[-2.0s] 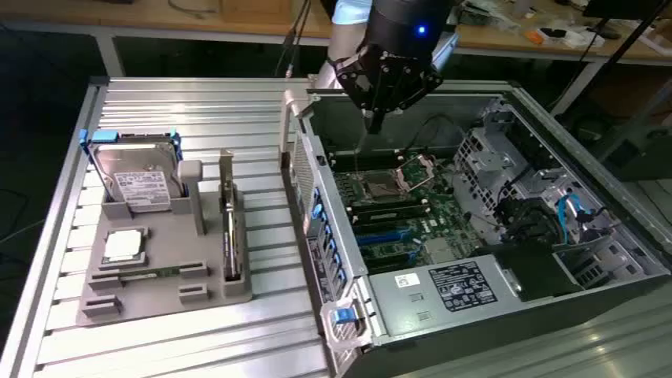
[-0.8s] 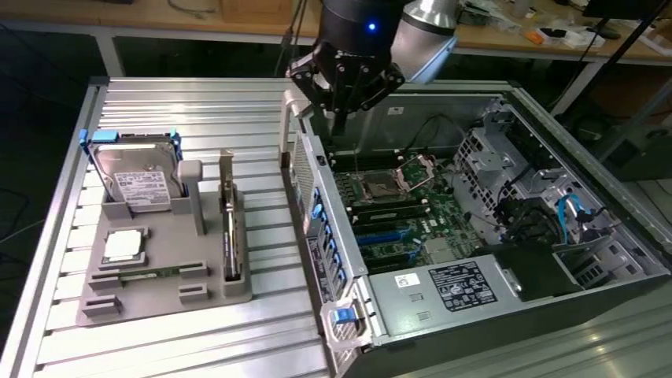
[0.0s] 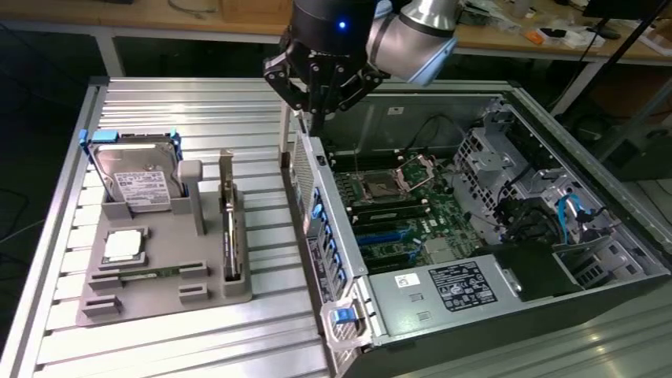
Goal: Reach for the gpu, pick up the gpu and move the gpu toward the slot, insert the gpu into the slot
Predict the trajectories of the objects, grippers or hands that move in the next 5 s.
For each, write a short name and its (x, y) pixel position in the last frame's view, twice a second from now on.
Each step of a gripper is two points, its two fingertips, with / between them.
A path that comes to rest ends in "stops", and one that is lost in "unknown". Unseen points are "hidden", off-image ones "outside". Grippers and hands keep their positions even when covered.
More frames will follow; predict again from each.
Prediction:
gripper: (316, 132)/(315, 132) (305, 132)/(304, 132) (296, 133)/(296, 133) (285, 134)/(285, 134) (274, 135)/(274, 135) (261, 136)/(261, 136) (249, 137)/(249, 137) (239, 138)/(238, 138) (227, 139)/(226, 139) (214, 140)/(213, 140) (207, 141)/(206, 141)

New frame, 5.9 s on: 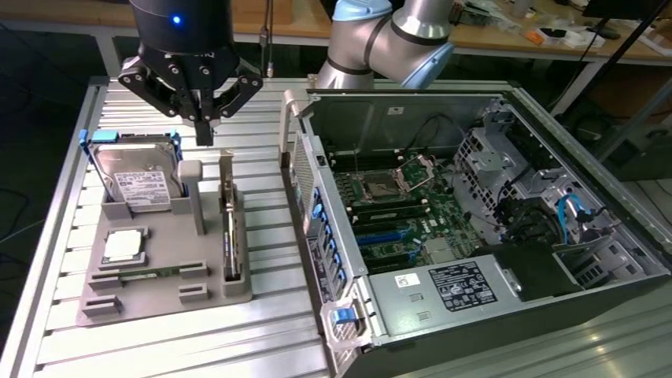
gripper: (207, 141)/(206, 141) (209, 142)/(204, 142) (218, 142)/(195, 142) (226, 141)/(186, 142) (227, 144)/(185, 147) (228, 158)/(187, 162) (228, 167)/(188, 172) (229, 173)/(189, 178) (230, 180)/(190, 186) (231, 186)/(192, 192) (234, 192)/(196, 198)

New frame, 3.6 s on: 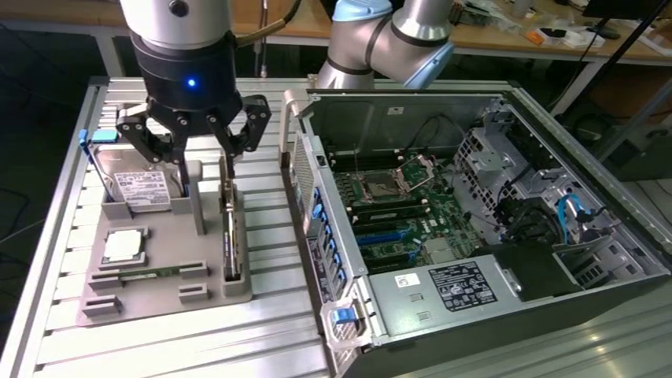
gripper: (229, 174)/(189, 180) (230, 181)/(191, 187) (232, 188)/(193, 193) (235, 194)/(197, 199) (239, 199)/(201, 204) (243, 206)/(206, 211) (244, 211)/(208, 215) (245, 215)/(210, 219) (245, 219)/(211, 223) (246, 223)/(212, 227) (249, 226)/(216, 230)

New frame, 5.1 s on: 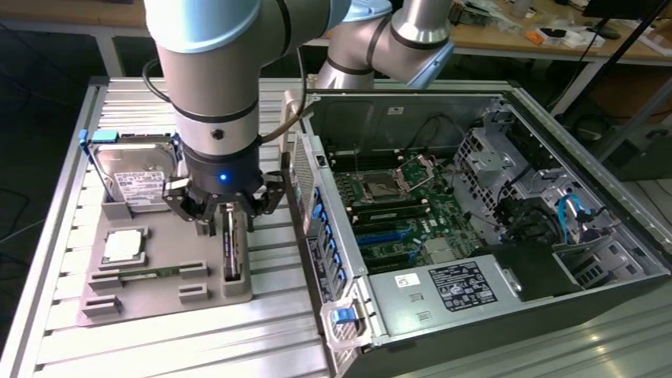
gripper: (250, 227)/(217, 231) (251, 229)/(218, 232) (250, 231)/(217, 235) (248, 232)/(215, 236) (247, 232)/(214, 236) (247, 232)/(214, 236) (243, 233)/(219, 236) (238, 235)/(225, 236) stops

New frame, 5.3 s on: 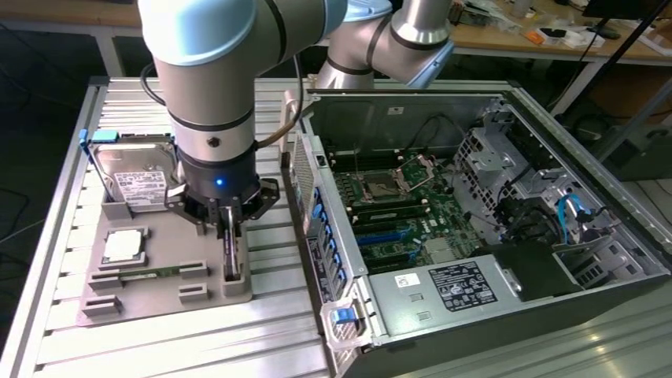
graphics card: (230, 222) (230, 220) (229, 219) (229, 217) (229, 216) (229, 214) (229, 213) (229, 212) stops
gripper: (237, 230)/(225, 231) (237, 228)/(224, 229) (237, 226)/(224, 227) (237, 224)/(224, 225) (237, 222)/(224, 223) (237, 220)/(224, 221) (236, 219)/(223, 220) (236, 217)/(223, 219) stops

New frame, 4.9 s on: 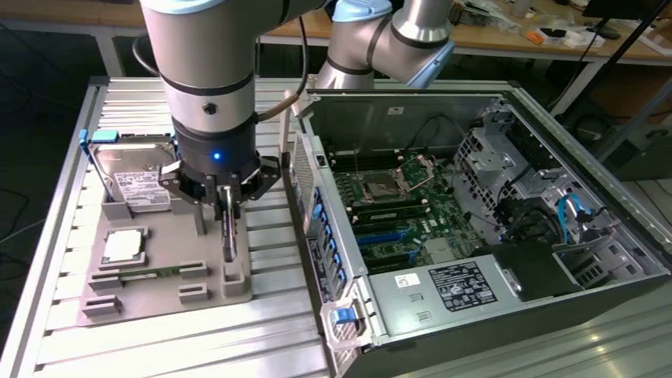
graphics card: (228, 208) (227, 206) (227, 205) (226, 205) (226, 204) (226, 201) (225, 196) (224, 192) (224, 187) (223, 182) (223, 178)
gripper: (236, 213)/(223, 215) (236, 211)/(222, 212) (236, 212)/(222, 213) (235, 213)/(222, 214) (235, 212)/(221, 213) (235, 208)/(221, 209) (234, 203)/(220, 204) (234, 197)/(219, 199) (233, 192)/(218, 193) (233, 187)/(218, 188) (233, 183)/(217, 184)

